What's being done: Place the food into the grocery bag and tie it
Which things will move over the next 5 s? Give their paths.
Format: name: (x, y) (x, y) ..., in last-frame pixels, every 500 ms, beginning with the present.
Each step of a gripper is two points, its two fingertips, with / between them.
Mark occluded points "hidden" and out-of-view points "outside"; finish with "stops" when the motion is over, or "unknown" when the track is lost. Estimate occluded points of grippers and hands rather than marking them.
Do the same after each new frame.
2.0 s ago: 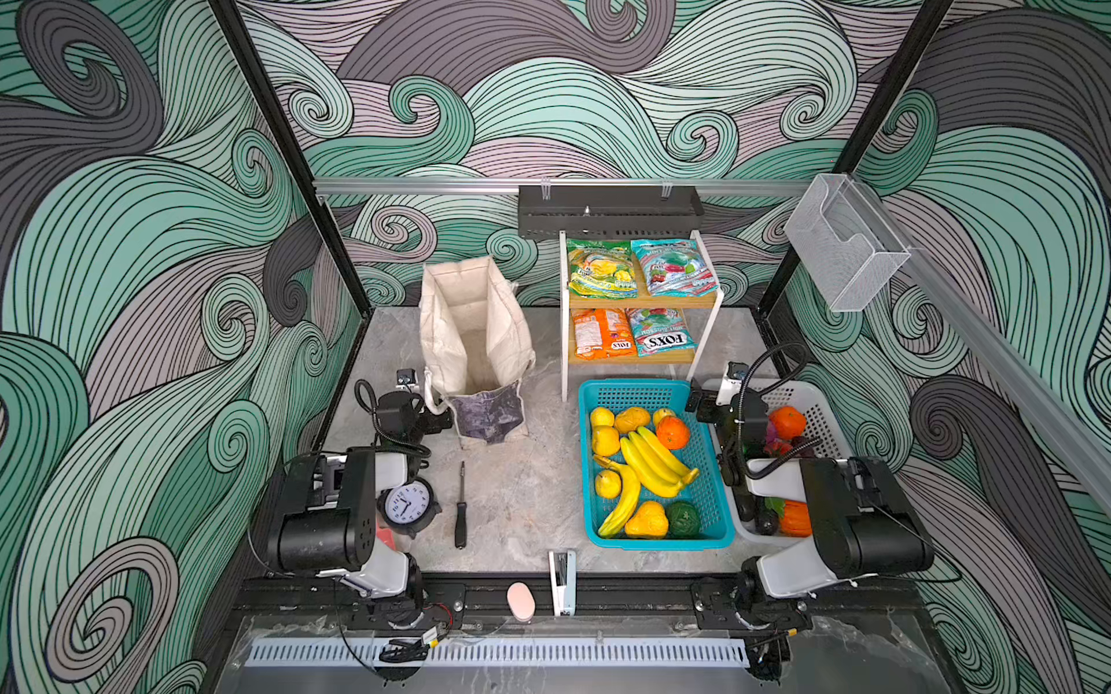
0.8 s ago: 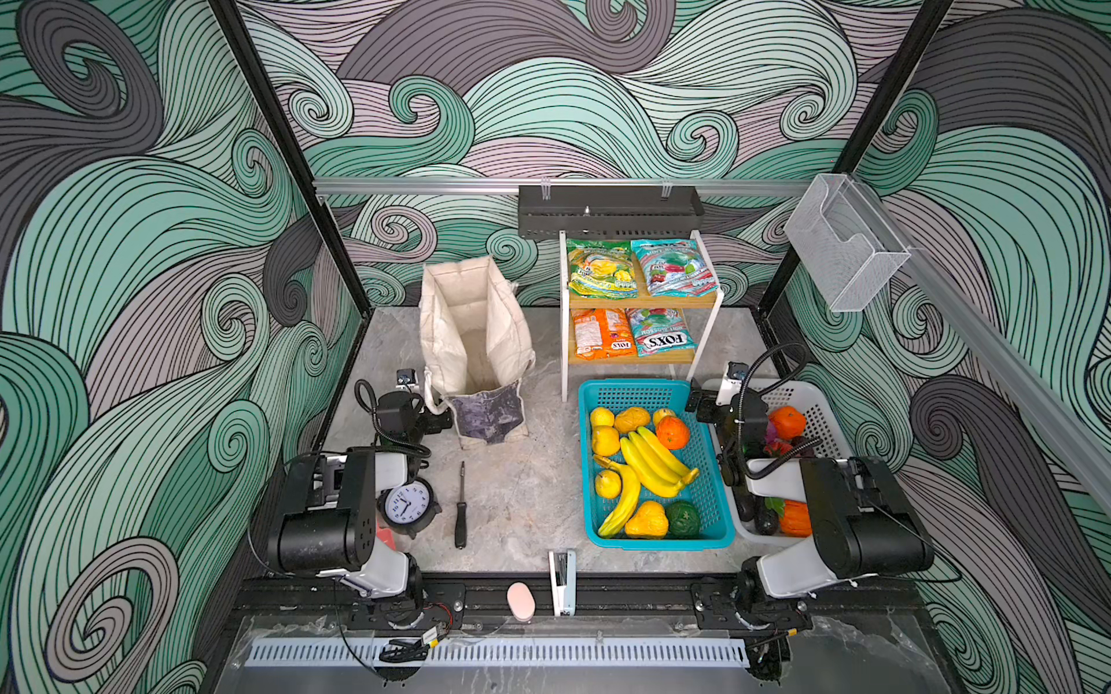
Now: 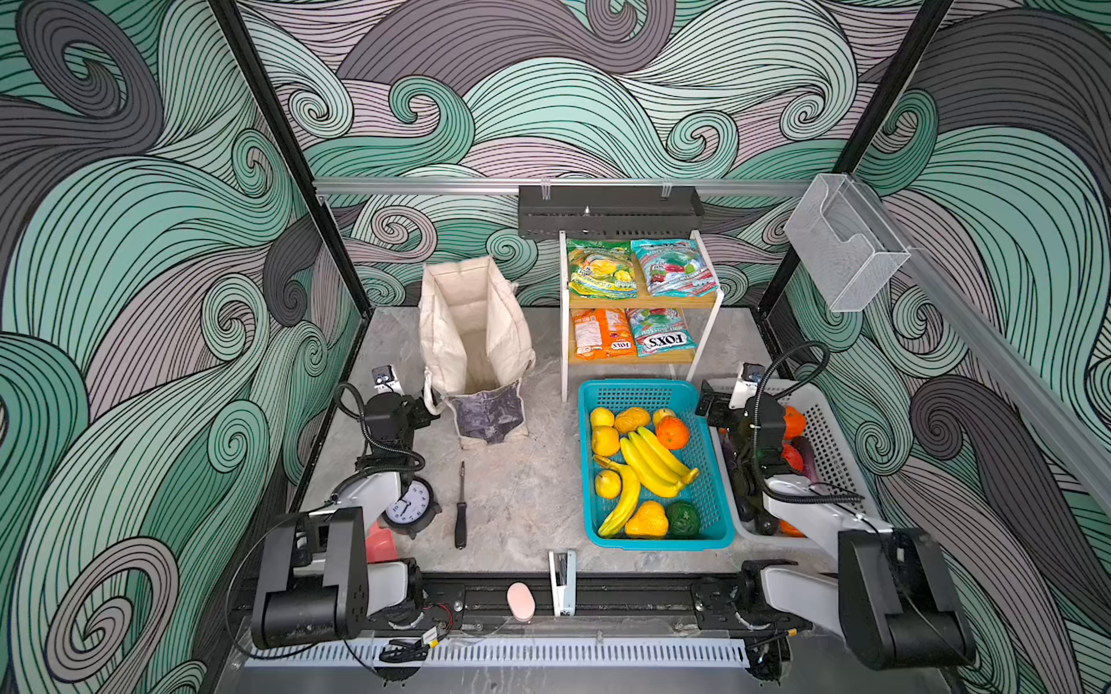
beige canvas tote bag: (476, 349) (476, 349) (479, 349) (483, 349) (479, 350) (475, 350) (465, 356) (462, 378) (483, 368) (491, 382) (500, 397)
robot's left gripper: (379, 398)/(421, 386) (350, 424)/(378, 389) (377, 374)/(406, 344) (388, 368)/(428, 344) (468, 311)/(515, 317) (499, 340)/(532, 356) (505, 375)/(506, 375) (505, 394)/(505, 394) (533, 370)/(533, 370) (539, 400)/(539, 400) (548, 421)/(549, 422)
robot's right gripper: (704, 382)/(749, 388) (704, 380)/(744, 392) (660, 366)/(694, 367) (624, 384)/(656, 377) (610, 384)/(643, 376) (615, 386)/(649, 378) stops

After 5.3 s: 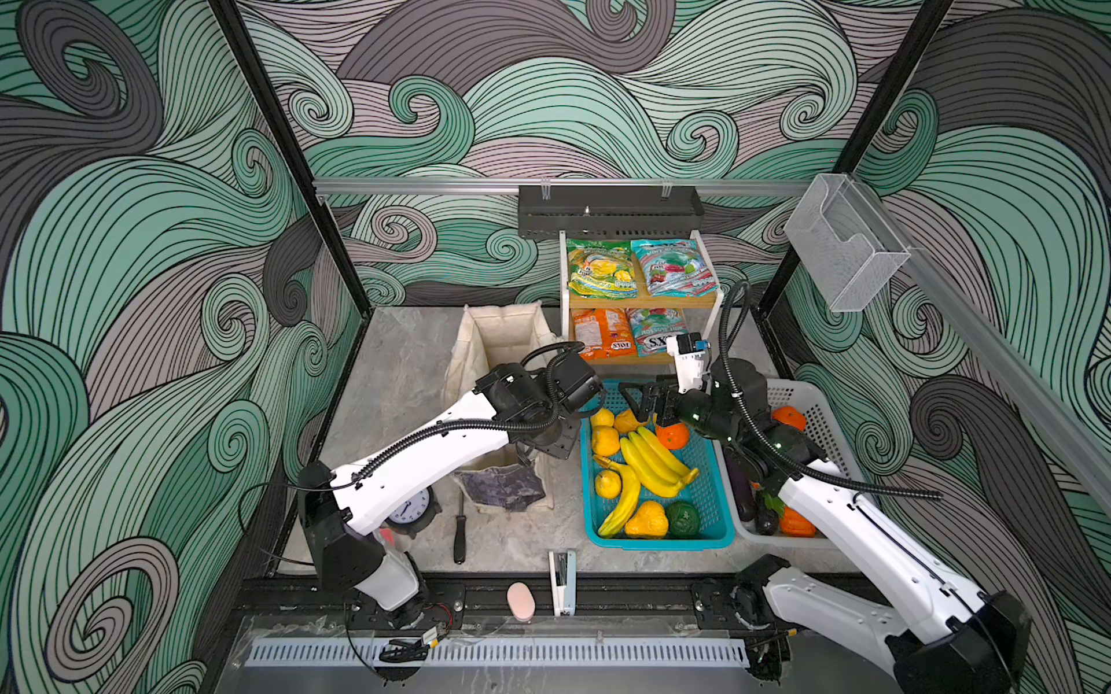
beige canvas tote bag: (505, 406) (505, 408) (505, 408) (508, 423) stops
robot's left gripper: (545, 429)/(563, 436) (438, 371)/(489, 367) (437, 400)/(469, 394) (469, 412)/(469, 412) (455, 423)/(481, 420) (463, 406)/(463, 406) (422, 397)/(422, 397) (426, 405)/(433, 404) (417, 406)/(463, 400) (441, 406)/(441, 406) (443, 406)/(443, 406)
robot's right gripper: (619, 387)/(655, 380) (619, 383)/(653, 376) (615, 386)/(648, 378) (615, 392)/(647, 383) (572, 411)/(603, 399) (545, 413)/(560, 409) (587, 402)/(588, 402) (600, 405)/(601, 404) (584, 403)/(585, 403) (580, 401)/(581, 400) (570, 401)/(580, 398)

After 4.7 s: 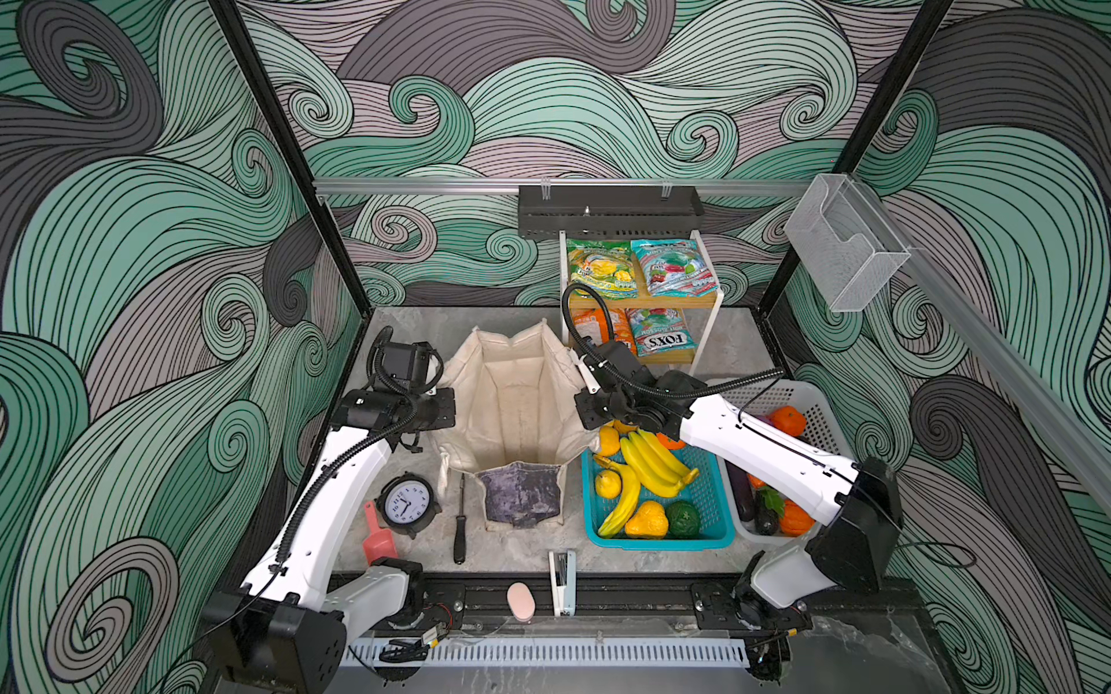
orange fruit: (672, 434) (672, 434) (672, 434) (672, 434) (672, 434) (672, 434) hidden hidden hidden (616, 401) (542, 404)
robot's right gripper: (580, 401)/(582, 400) (560, 405)/(585, 395) (619, 387)/(661, 378) (646, 411)/(692, 407) (650, 427)/(690, 425) (654, 425)/(681, 424) (651, 430)/(685, 428) (657, 430)/(682, 428) (660, 409)/(685, 409) (611, 394)/(635, 387) (518, 404)/(539, 392)

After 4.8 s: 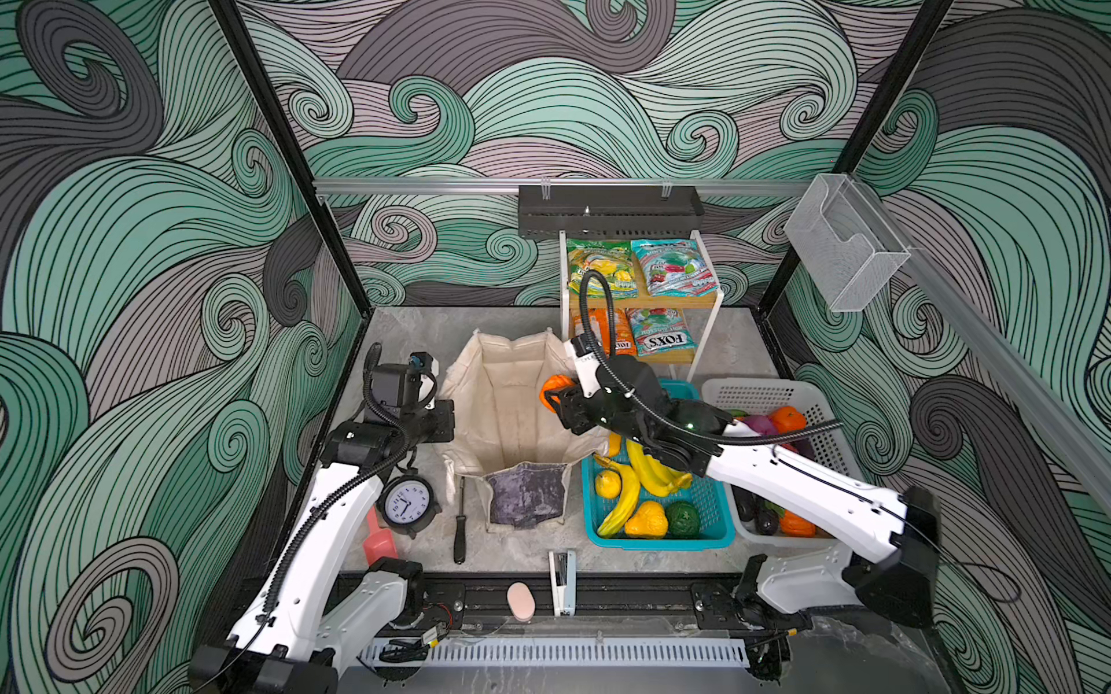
orange fruit: (559, 394) (510, 422) hidden hidden hidden (503, 422) stops
robot's right gripper: (548, 394)/(570, 383) (499, 427)/(518, 414) (488, 431)/(505, 418) (492, 422)/(512, 410) (493, 431)/(528, 409) (483, 405)/(524, 378) (566, 403)/(609, 378) (643, 442)/(681, 430) (630, 482)/(656, 476) (621, 485)/(644, 482) (617, 488)/(641, 486)

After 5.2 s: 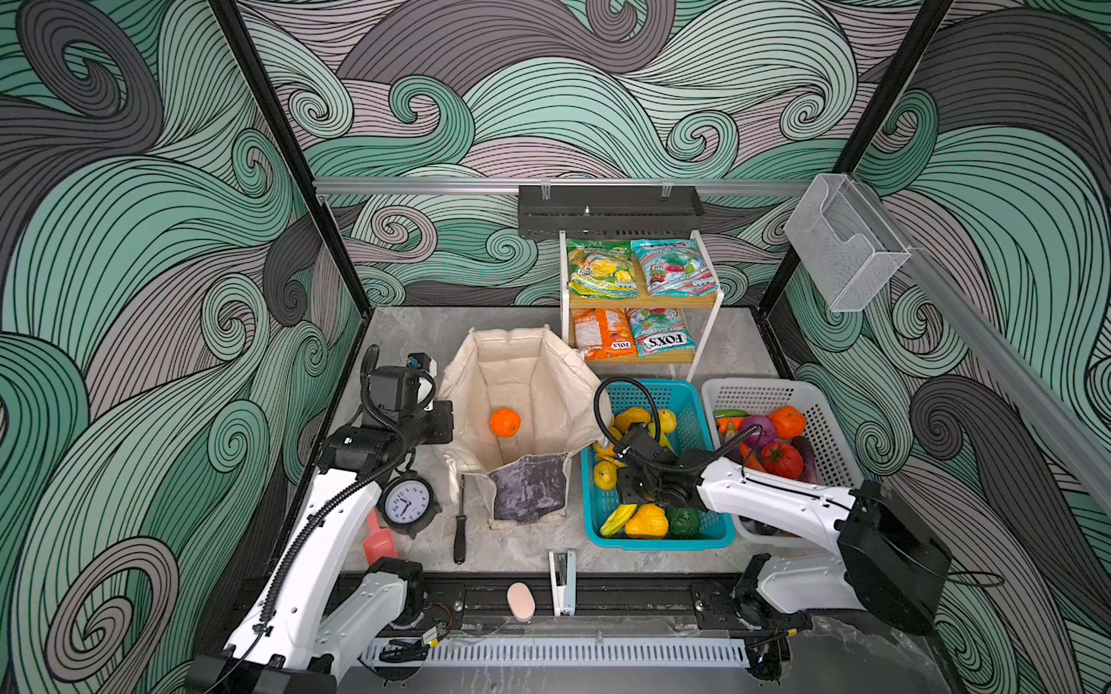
single yellow banana: (627, 496) (631, 492) (647, 482) (664, 464) (663, 430) (569, 373) (514, 411) (519, 420) (517, 427) stops
robot's right gripper: (618, 487)/(640, 486) (625, 473)/(641, 473) (647, 463)/(663, 463) (665, 449)/(682, 450) (658, 416)/(673, 416) (565, 355)/(580, 349) (511, 396)/(525, 390) (516, 416)/(529, 411) (522, 429)/(536, 424) (515, 440)/(536, 432) (499, 424)/(539, 408)

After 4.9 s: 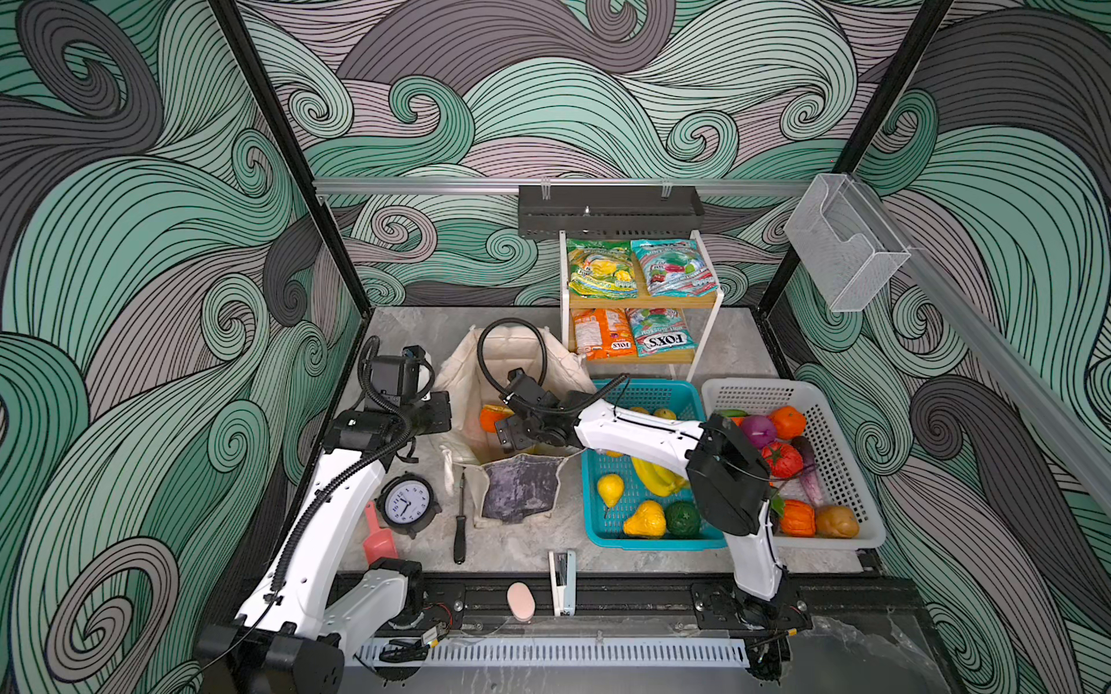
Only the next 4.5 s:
yellow lemon: (609, 489) (609, 489) (609, 489) (609, 489) (609, 489) (609, 489) (614, 484) (619, 476) (640, 461) (621, 429)
robot's right gripper: (503, 433)/(542, 418) (513, 399)/(555, 380) (614, 414)/(654, 401) (618, 463)/(654, 456) (601, 486)/(634, 477) (598, 486)/(627, 481) (595, 488)/(623, 484) (601, 478)/(622, 476) (633, 465)/(654, 462) (615, 418)/(636, 411)

